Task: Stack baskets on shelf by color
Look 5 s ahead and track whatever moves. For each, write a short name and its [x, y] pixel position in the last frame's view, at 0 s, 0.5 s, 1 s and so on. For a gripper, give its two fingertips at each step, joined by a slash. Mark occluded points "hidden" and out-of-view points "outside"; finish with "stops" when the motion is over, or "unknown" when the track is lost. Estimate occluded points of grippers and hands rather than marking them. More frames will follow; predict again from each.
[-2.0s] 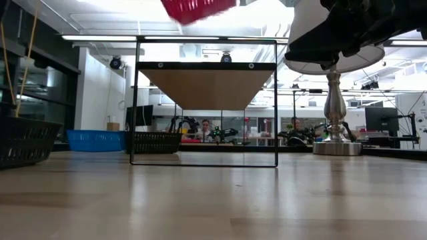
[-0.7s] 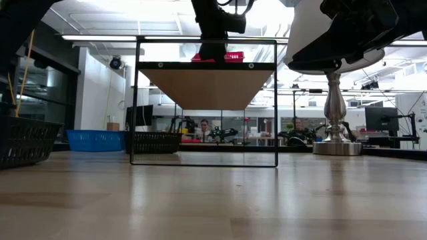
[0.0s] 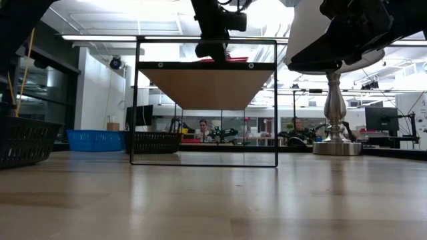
robot's left gripper: [224, 68]/[224, 69] [229, 60]/[227, 63] [225, 33]/[225, 35] outside outside outside outside outside stops
robot's right gripper: [292, 62]/[289, 67] [289, 63]/[288, 68] [287, 64]/[288, 68] [275, 49]/[276, 54] [252, 69]/[252, 69] [255, 81]/[255, 81] [252, 79]/[252, 79] [242, 80]/[242, 80] [248, 69]/[248, 69] outside outside

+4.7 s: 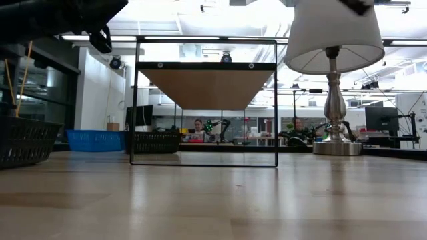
black plastic basket: hidden hidden hidden hidden [415, 147] [411, 147] [408, 148] [408, 148] [408, 148] hidden [397, 8]
robot's left gripper: outside outside [127, 0]/[127, 0] [127, 0]/[127, 0] [127, 1]/[127, 0] [128, 2]/[127, 2] [128, 6]/[128, 6] stops

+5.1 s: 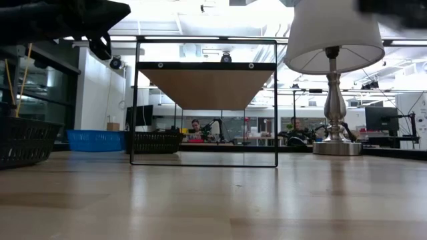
black plastic basket: [397, 8] [295, 2] [264, 22] [234, 41] [221, 50] [217, 56] [209, 68] [209, 68] [210, 68] [210, 70] hidden
robot's right gripper: outside outside [259, 40]/[259, 40] [250, 57]/[250, 57] [246, 59]/[246, 59] [240, 60]/[244, 63] [240, 50]/[248, 56] [233, 29]/[234, 30] [215, 55]/[215, 55] [209, 72]/[209, 72] [203, 63]/[203, 63]

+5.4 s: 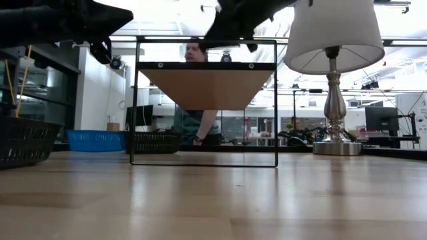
black plastic basket: [153, 142] [153, 142] [153, 142] [153, 142] [153, 142] [153, 142] [153, 142] [153, 142] [147, 140] [141, 137] [143, 111]
robot's left gripper: [132, 15]/[132, 14] [131, 16]/[131, 15] [133, 19]/[133, 19] [134, 23]/[134, 23] [140, 20]/[140, 20] [132, 69]/[131, 71] [120, 119]/[112, 125] [126, 130]/[117, 136] [124, 133]/[117, 138] [120, 135]/[120, 135] [124, 106]/[124, 106]
robot's right gripper: [200, 47]/[200, 47] [257, 21]/[257, 21] [290, 38]/[290, 38] [283, 49]/[283, 49] [281, 38]/[281, 38] [281, 39]/[281, 39] [281, 39]/[281, 39] [282, 44]/[282, 44] stops

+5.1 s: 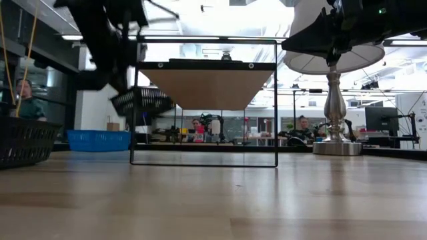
black plastic basket: [143, 105] [156, 55] [193, 30] [202, 53] [205, 56] [207, 60] [207, 62] [207, 62] [209, 63] [210, 66] [208, 70]
robot's left gripper: [125, 96]/[125, 96] [129, 53]/[129, 53] [163, 26]/[163, 26] [168, 49]/[168, 49] [171, 46]/[170, 47] [172, 43]/[168, 49] [170, 31]/[168, 35] [176, 9]/[176, 9] [173, 50]/[173, 50] [179, 65]/[179, 65] [179, 68]/[179, 68]

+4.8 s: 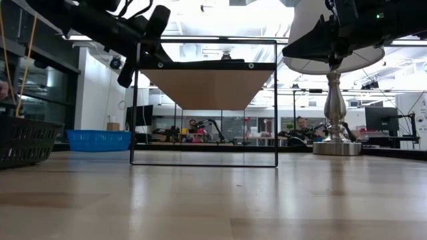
black plastic basket: [24, 142] [24, 142] [24, 142] [24, 142] [24, 142] [24, 142] [24, 142] [24, 142] [23, 142] [21, 135] [29, 105]
robot's left gripper: [178, 70]/[178, 70] [175, 43]/[175, 43] [120, 13]/[120, 13] [57, 19]/[57, 19] outside outside outside outside outside outside outside

